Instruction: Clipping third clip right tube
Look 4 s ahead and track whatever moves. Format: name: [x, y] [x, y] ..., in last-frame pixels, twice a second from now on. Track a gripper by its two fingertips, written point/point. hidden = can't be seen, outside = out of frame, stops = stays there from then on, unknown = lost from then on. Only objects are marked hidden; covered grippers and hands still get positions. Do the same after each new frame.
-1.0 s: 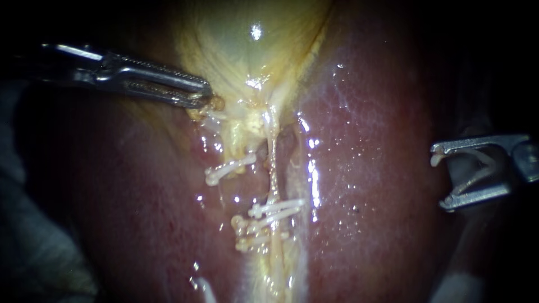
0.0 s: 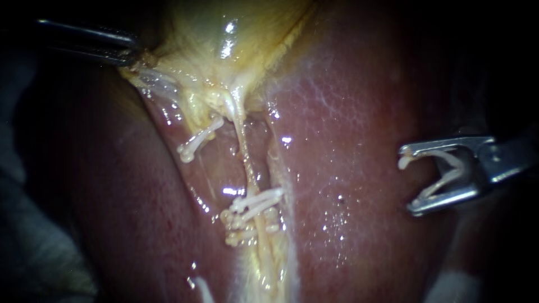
white surgical clip: [433, 177] [360, 163] [316, 142] [286, 152] [257, 157] [248, 152] [244, 154] [237, 152] [237, 151]
right gripper: [401, 151]/[409, 210] [328, 143]/[328, 192] [291, 130]/[280, 163] [261, 140]/[255, 172] [235, 144]/[227, 173] [224, 139]/[219, 167] [218, 142]/[214, 168] [204, 153]/[204, 162] [203, 152]/[203, 159]

